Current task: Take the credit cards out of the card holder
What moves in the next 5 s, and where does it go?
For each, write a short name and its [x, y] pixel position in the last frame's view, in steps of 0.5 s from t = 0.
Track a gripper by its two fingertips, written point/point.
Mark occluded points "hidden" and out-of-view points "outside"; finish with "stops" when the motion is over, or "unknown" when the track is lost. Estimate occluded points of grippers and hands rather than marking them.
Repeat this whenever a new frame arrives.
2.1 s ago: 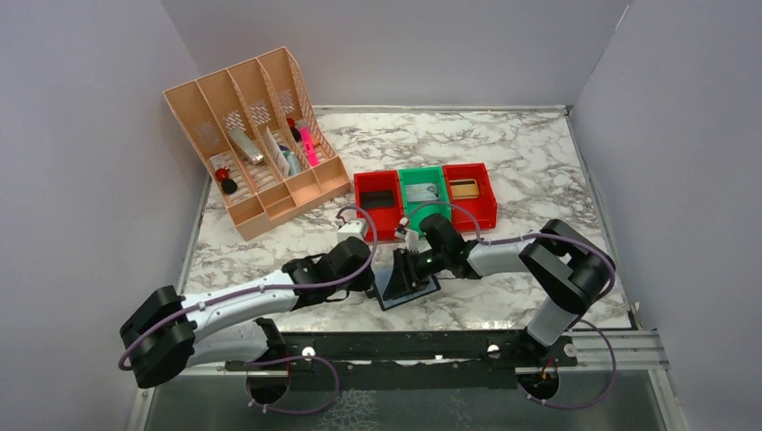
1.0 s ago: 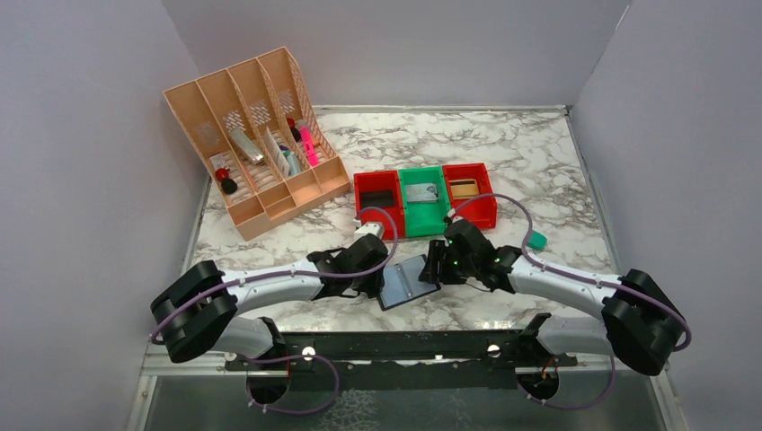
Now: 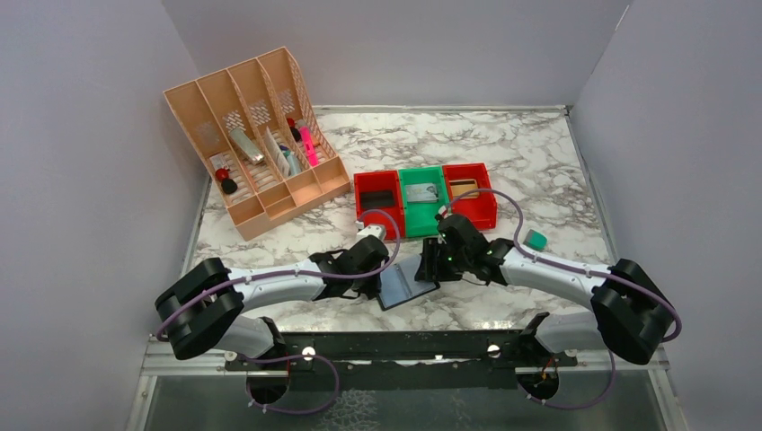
robot's left gripper: [378, 284]/[380, 284] [379, 283]/[381, 284] [379, 284]/[381, 284] [380, 284]/[381, 284] [381, 284]/[383, 284] [380, 284]/[383, 284] [370, 275]/[374, 275] [361, 272]/[372, 272] [398, 256]/[404, 257] [394, 281]/[396, 282] [386, 287]/[389, 288]
robot's right gripper: [416, 278]/[430, 277] [415, 278]/[430, 277] [416, 280]/[430, 279] [416, 281]/[430, 280] [409, 283]/[421, 282] [394, 289]/[403, 289] [385, 300]/[394, 298] [386, 301]/[393, 300] [396, 303]/[398, 303] [411, 275]/[419, 275] [420, 280]/[436, 278]

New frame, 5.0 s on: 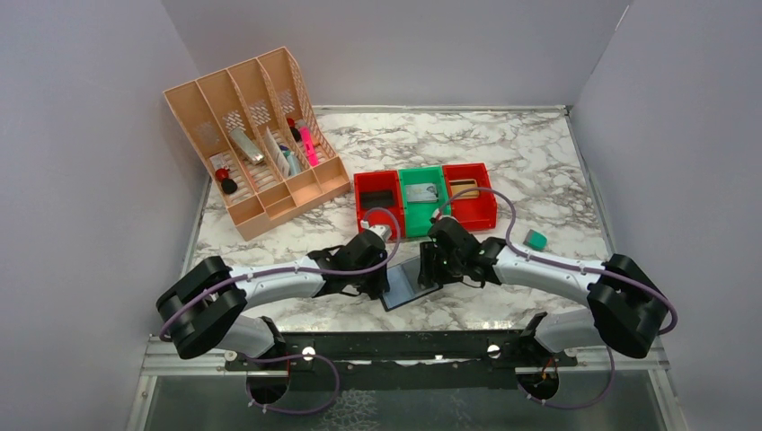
robot's right gripper: [420, 280]/[436, 278] [422, 282]/[433, 280] [417, 279]/[434, 275] [416, 283]/[431, 280] [417, 284]/[434, 280] [421, 282]/[427, 281] [414, 283]/[425, 282] [419, 285]/[425, 284] [415, 281]/[421, 280] stops

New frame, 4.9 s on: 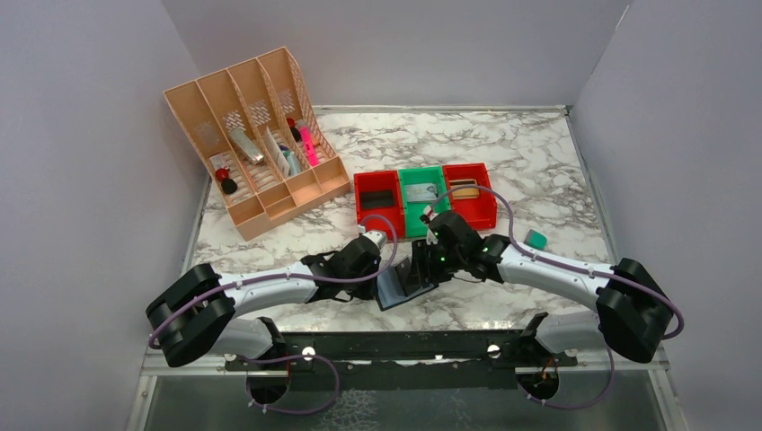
robot's left gripper: [376, 291]/[377, 291] [369, 287]/[373, 287] [369, 273]/[381, 275] [377, 273]/[391, 274] [376, 286]/[383, 287] [377, 287]/[379, 287] [377, 287]/[379, 287] [381, 276]/[392, 277] [385, 287]/[387, 287] stops
robot's right gripper: [406, 283]/[418, 281] [416, 273]/[431, 273] [414, 273]/[425, 274] [397, 276]/[407, 275] [390, 286]/[397, 285] [396, 286]/[404, 286] stops

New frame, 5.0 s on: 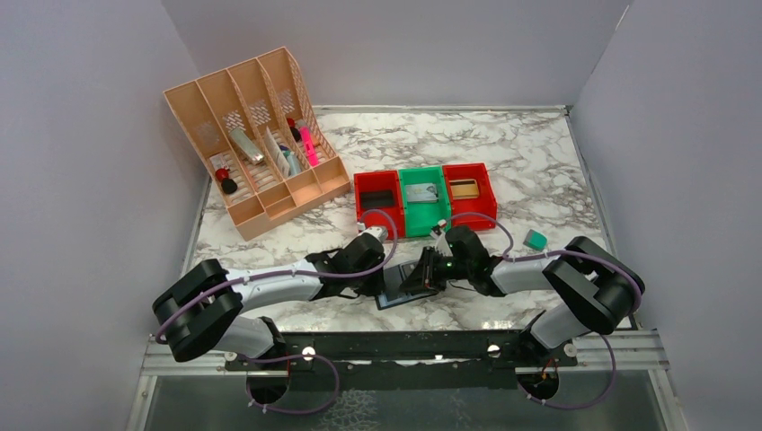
black credit card: [405, 281] [410, 279] [412, 277] [414, 277] stops

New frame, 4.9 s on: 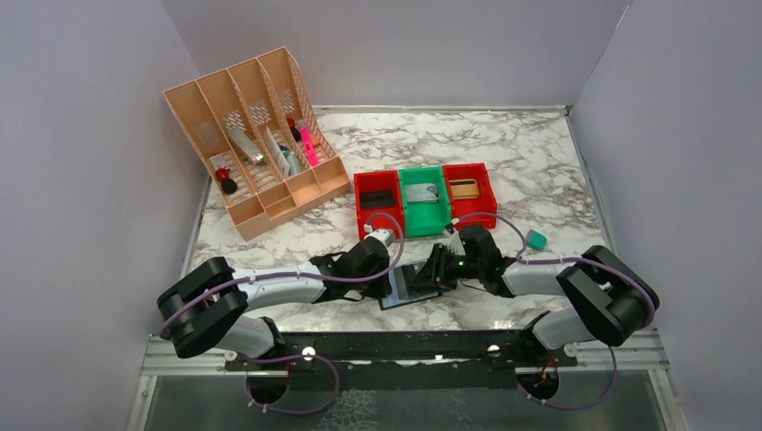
black credit card: [420, 277] [420, 276] [418, 271] [421, 252] [411, 217] [383, 193] [377, 198] hidden hidden hidden hidden
robot's left gripper: [391, 290]/[391, 290] [392, 290]/[392, 290] [385, 288]/[385, 288] [373, 278]/[384, 280] [326, 254]/[356, 252] [319, 247]/[352, 249] [309, 249]/[343, 250] [303, 245]/[337, 244] stops
robot's right gripper: [410, 282]/[416, 285] [411, 280]/[411, 280] [421, 274]/[421, 274] [428, 251]/[428, 251] [414, 219]/[414, 219] [391, 196]/[391, 196] [384, 193]/[384, 193] [385, 193]/[385, 193] [381, 187]/[381, 187] [378, 194]/[378, 192] [377, 203]/[378, 192]

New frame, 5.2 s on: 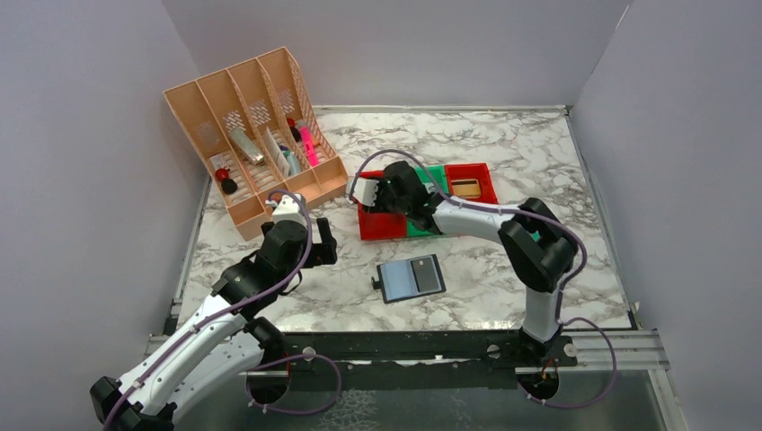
robot's left gripper: [299, 242]/[334, 240] [302, 243]/[336, 241] [362, 251]/[383, 255] [399, 260]/[410, 262] [411, 264]/[420, 266] [410, 274]/[418, 274] [412, 276]/[417, 276] [413, 276]/[413, 276] [411, 277]/[411, 277] [408, 278]/[408, 278] [404, 278]/[404, 278]
robot's right gripper: [375, 199]/[378, 185] [403, 215]/[424, 200] [426, 268]/[443, 267] [428, 273]/[438, 273] [430, 274]/[436, 274] [428, 273]/[433, 274] [427, 274]/[431, 275] [427, 274]/[431, 275] [427, 274]/[431, 275] [424, 275]/[429, 276] [428, 282]/[432, 283]

